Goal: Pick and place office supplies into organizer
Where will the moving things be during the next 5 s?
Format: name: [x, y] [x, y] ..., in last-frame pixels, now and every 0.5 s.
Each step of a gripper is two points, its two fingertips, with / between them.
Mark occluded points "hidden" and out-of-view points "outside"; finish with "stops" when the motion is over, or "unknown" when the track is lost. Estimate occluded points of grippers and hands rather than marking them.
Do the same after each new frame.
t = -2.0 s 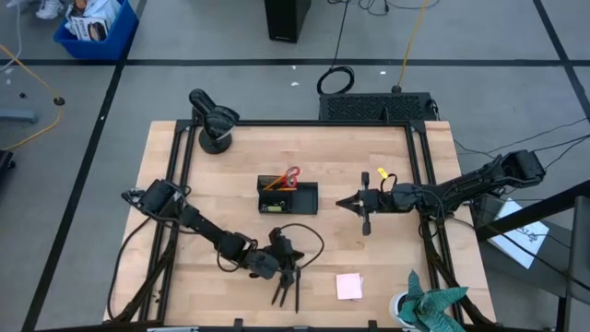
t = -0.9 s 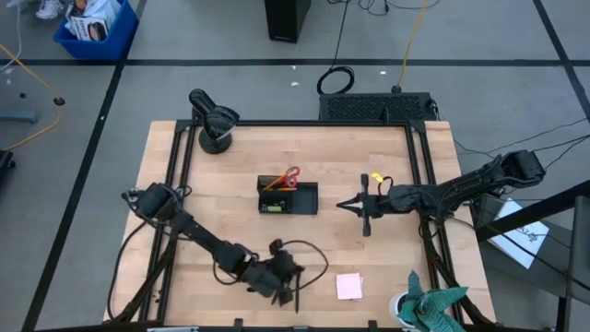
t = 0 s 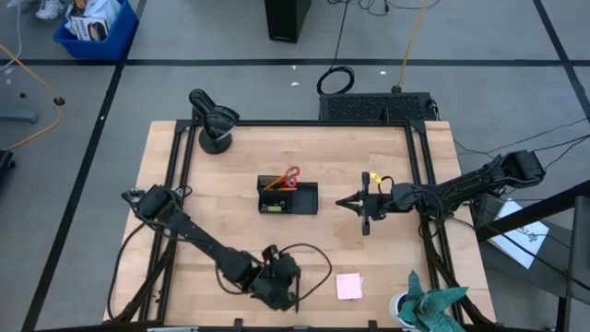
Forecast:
robot's left gripper: [300, 275]/[300, 275] [289, 285]/[289, 285] [287, 282]/[287, 282] [277, 274]/[277, 274] [274, 274]/[274, 274] [271, 277]/[271, 277] [270, 278]/[270, 278] [265, 275]/[265, 275] [276, 269]/[276, 269] [293, 278]/[293, 278] [281, 298]/[281, 298]
robot's right gripper: [336, 203]/[336, 203] [336, 204]/[336, 204] [336, 203]/[336, 203] [337, 215]/[337, 215] stops

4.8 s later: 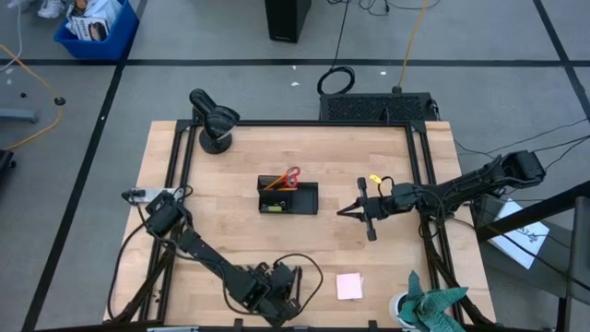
robot's left gripper: [287, 290]/[287, 290] [277, 300]/[277, 300] [276, 298]/[276, 298] [275, 290]/[275, 290] [273, 302]/[273, 302] [289, 290]/[289, 290] [282, 273]/[282, 273] [274, 286]/[274, 286] [258, 304]/[258, 304] [244, 302]/[244, 302] [237, 293]/[237, 293]

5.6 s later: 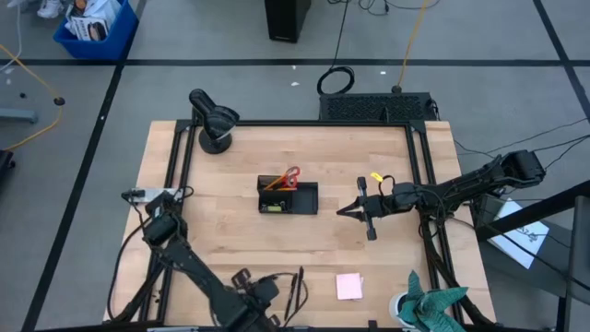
black pen: [261, 285] [263, 279] [266, 273] [268, 267] [269, 241] [269, 214] [269, 187] [272, 184] stops
robot's left gripper: [267, 296]/[267, 296] [270, 278]/[274, 287] [263, 267]/[269, 284] [264, 274]/[268, 286] [273, 279]/[274, 281] [281, 249]/[282, 251] [274, 185]/[275, 186] [284, 171]/[285, 172] [286, 178]/[287, 180] [286, 180]/[287, 184] [288, 201]/[289, 212]

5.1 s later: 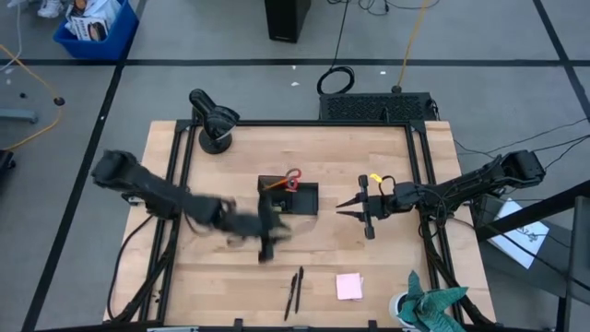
black pen: [291, 296] hidden hidden hidden hidden hidden hidden hidden hidden [256, 300] [253, 299]
black pen: [299, 290] hidden hidden hidden hidden hidden hidden hidden hidden [262, 297] [261, 294]
robot's left gripper: [292, 225]/[292, 234] [312, 285]/[312, 286] [306, 293]/[307, 293] [295, 290]/[295, 291] [284, 293]/[284, 294] [290, 302]/[290, 302] [275, 308]/[275, 308] [270, 305]/[270, 306] [283, 311]/[283, 311] [263, 326]/[264, 327] [255, 322]/[256, 323]

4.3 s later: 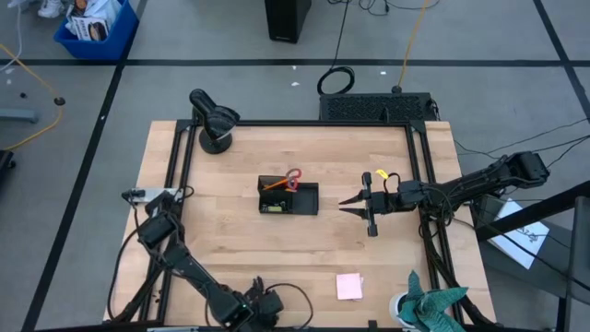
black pen: [256, 300] [255, 301] [249, 296] [243, 291] [237, 288] [235, 288] [233, 288] [231, 287] [230, 287] hidden hidden
black pen: [263, 298] [261, 297] [261, 289] [260, 280] [260, 274] stops
robot's left gripper: [273, 320]/[273, 321] [257, 325]/[257, 325] [255, 316]/[255, 317] [251, 299]/[251, 299] [241, 286]/[241, 286] [240, 293]/[241, 293] [229, 305]/[229, 306] [218, 305]/[219, 306] [233, 303]/[233, 303] [235, 282]/[237, 284] [231, 274]/[240, 285]

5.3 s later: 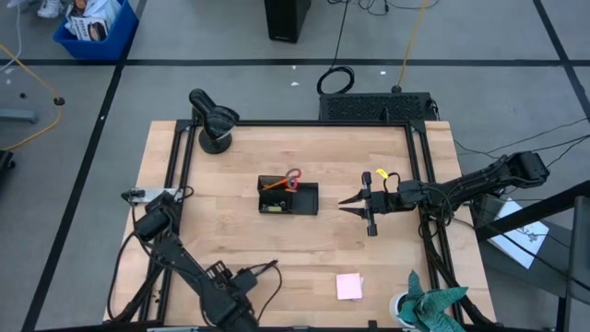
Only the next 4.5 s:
black pen: hidden hidden hidden hidden hidden [241, 275] [247, 244] [252, 208] [277, 191] [276, 175]
robot's left gripper: [229, 279]/[237, 292] [229, 279]/[235, 289] [234, 282]/[240, 291] [233, 280]/[239, 288] [232, 283]/[233, 285] [245, 270]/[245, 271] [256, 242]/[257, 242] [254, 195]/[255, 196] [291, 192]/[292, 194] [284, 174]/[285, 175]

